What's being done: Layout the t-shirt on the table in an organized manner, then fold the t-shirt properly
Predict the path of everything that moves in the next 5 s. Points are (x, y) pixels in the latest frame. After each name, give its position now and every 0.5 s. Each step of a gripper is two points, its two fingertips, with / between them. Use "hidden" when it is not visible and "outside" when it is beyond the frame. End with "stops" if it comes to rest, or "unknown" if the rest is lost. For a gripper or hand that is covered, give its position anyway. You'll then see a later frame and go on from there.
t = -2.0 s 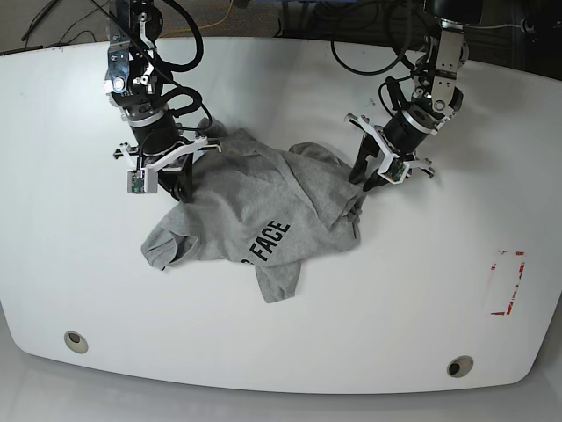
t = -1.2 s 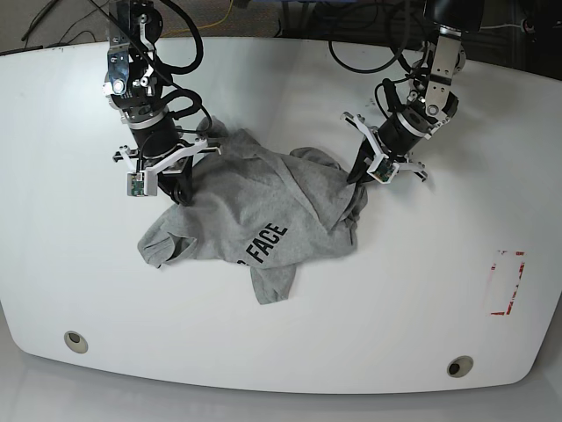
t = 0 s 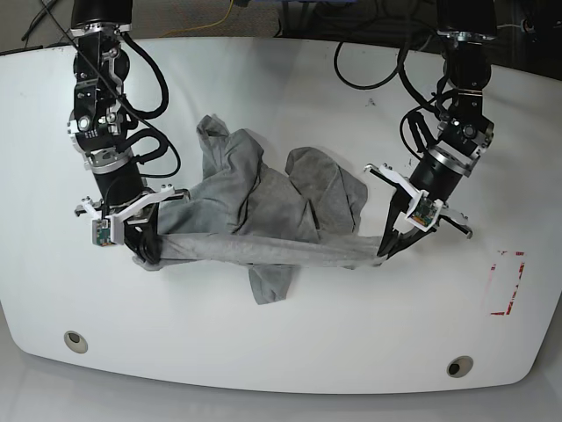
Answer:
grey t-shirt: (262, 215) (258, 232) (241, 251) (228, 249) (213, 230) (210, 223) (211, 220) (212, 219) (205, 225) stops
robot's left gripper: (387, 257)/(386, 257) (390, 304)/(389, 304) (355, 334)/(355, 333) (330, 363)/(330, 363) (331, 399)/(331, 398) (300, 349)/(300, 348) (340, 298)/(307, 264) (340, 229)/(313, 193) (344, 181)/(316, 147) (346, 174)/(320, 142) (346, 176)/(321, 145)
robot's right gripper: (149, 260)/(148, 260) (131, 294)/(130, 294) (102, 333)/(101, 333) (72, 343)/(71, 343) (49, 355)/(48, 355) (54, 348)/(53, 348) (67, 333)/(66, 333) (74, 327)/(73, 327) (66, 354)/(64, 354) (77, 364)/(76, 363) (78, 363)/(77, 362)

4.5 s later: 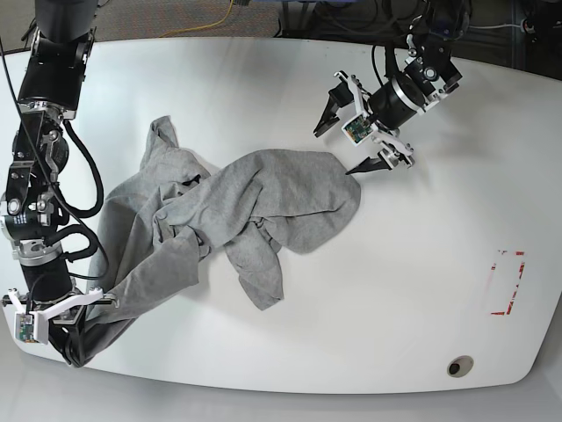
grey t-shirt: (207, 226) (207, 226) (206, 226) (205, 226) (205, 227) (204, 228) (205, 232) (204, 233) (205, 238) (217, 257) (228, 286)
robot's left gripper: (346, 174)/(320, 142) (346, 176)/(321, 145) (340, 180)/(318, 149) (331, 190)/(311, 158) (324, 191)/(308, 165) (317, 180)/(315, 177) (342, 194)/(341, 193) (358, 232)/(357, 232) (380, 291)/(379, 290) (414, 353)/(413, 352) (442, 402)/(441, 401)
robot's right gripper: (77, 364)/(76, 363) (78, 363)/(77, 362) (78, 363)/(76, 362) (78, 358)/(77, 358) (79, 356)/(78, 356) (77, 349)/(76, 349) (77, 348)/(76, 348) (67, 334)/(65, 334) (63, 325)/(62, 325) (46, 353)/(44, 352) (26, 381)/(25, 381)

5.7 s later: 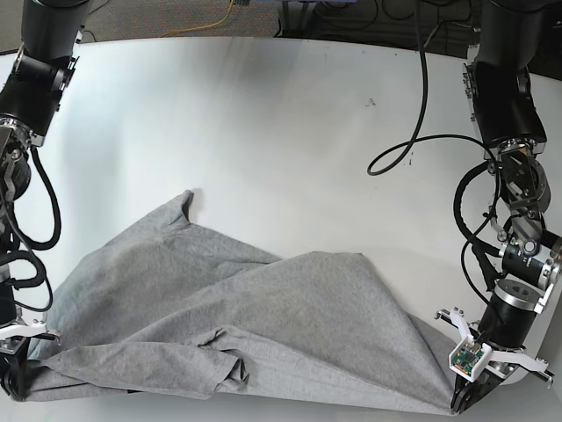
grey t-shirt: (241, 316) (241, 286) (241, 256) (244, 251) (247, 247) (251, 220) (257, 194) (253, 178) (253, 188) (257, 211) (251, 238)
robot's left gripper: (461, 412)/(460, 411) (460, 360)/(459, 360) (469, 291)/(468, 290) (466, 272)/(465, 272) (469, 256)/(468, 255) (447, 196)/(446, 195) (445, 140)/(444, 139) (445, 114)/(444, 113) (452, 150)/(451, 150) (469, 229)/(468, 229) (466, 309)/(465, 308)
robot's right gripper: (15, 394)/(14, 393) (15, 340)/(14, 339) (7, 273)/(6, 273) (18, 249)/(17, 249) (2, 235)/(2, 235) (13, 194)/(12, 194) (31, 147)/(31, 146) (25, 110)/(24, 109) (24, 136)/(23, 135) (22, 205)/(21, 205) (40, 265)/(39, 265)

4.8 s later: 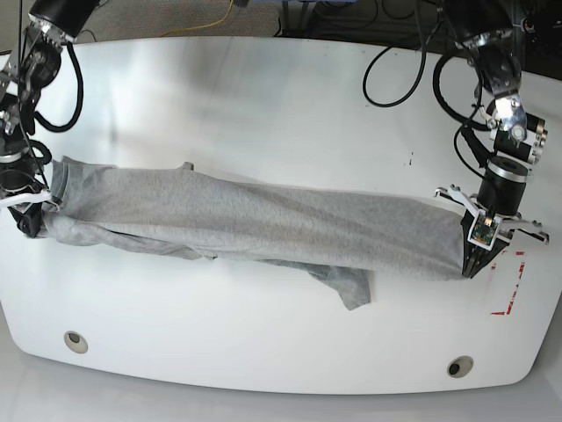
grey t-shirt: (253, 225) (249, 253) (244, 281) (231, 309) (224, 323) (118, 303) (77, 281) (77, 277) (80, 278) (81, 276) (85, 274)
robot's left gripper: (472, 276)/(471, 276) (461, 331)/(460, 330) (468, 376)/(467, 376) outside outside outside outside (389, 376)/(348, 347) (297, 297)/(270, 262) (252, 261)/(232, 225) (238, 273)/(216, 241)
robot's right gripper: (29, 236)/(29, 235) (32, 287)/(31, 286) (11, 325)/(10, 325) (4, 374)/(3, 373) outside outside outside outside outside outside outside

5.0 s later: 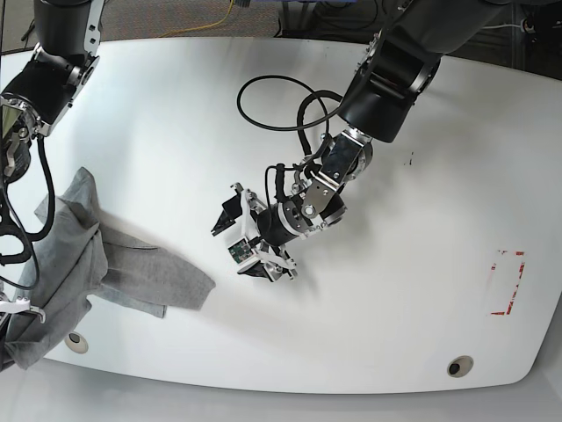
grey t-shirt: (85, 273) (101, 265) (107, 260) (112, 256) (116, 254) (117, 253) stops
robot's left gripper: (239, 274)/(217, 242) (244, 287)/(221, 256) (248, 303)/(222, 272) (232, 291)/(207, 260) (216, 284)/(192, 253) (198, 272)/(177, 239) (180, 248)/(164, 212) (168, 246)/(151, 209) (179, 258)/(159, 222) (188, 241)/(181, 230) (190, 241)/(183, 230)
robot's right gripper: outside (17, 333)/(15, 333) (28, 311)/(27, 311) (40, 278)/(39, 278) (39, 270)/(38, 270) (52, 267)/(51, 267) (88, 266)/(86, 266) (115, 262)/(114, 262) (124, 261)/(123, 261) (121, 270)/(120, 270) (124, 274)/(123, 274)

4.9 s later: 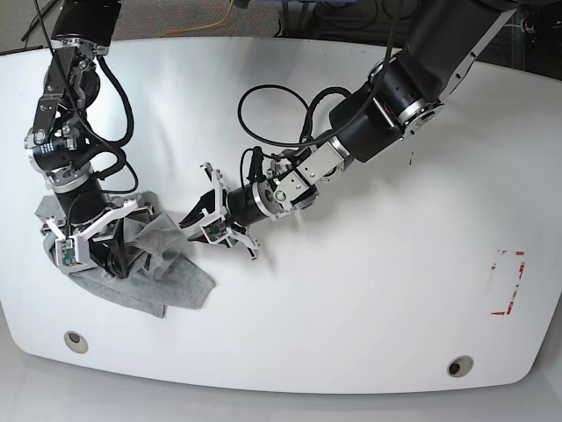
grey t-shirt: (120, 255) (122, 254) (122, 254) (119, 254) (119, 250) (121, 247) (124, 244) (126, 241) (129, 235) (132, 231) (134, 222)
robot's left gripper: (190, 241)/(183, 231) (199, 256)/(178, 224) (186, 265)/(165, 231) (193, 260)/(172, 227) (215, 252)/(194, 221) (246, 279)/(220, 252) (281, 284)/(252, 258) (319, 279)/(287, 256) (345, 274)/(312, 251) (344, 272)/(311, 249) (341, 271)/(309, 248)
robot's right gripper: (121, 275)/(120, 275) (135, 272)/(134, 272) (152, 268)/(151, 268) (87, 285)/(85, 285) (30, 242)/(29, 242) (82, 263)/(80, 263) (137, 243)/(136, 243) (151, 202)/(150, 202) (154, 162)/(153, 162) (126, 192)/(89, 188) (103, 253)/(65, 246)

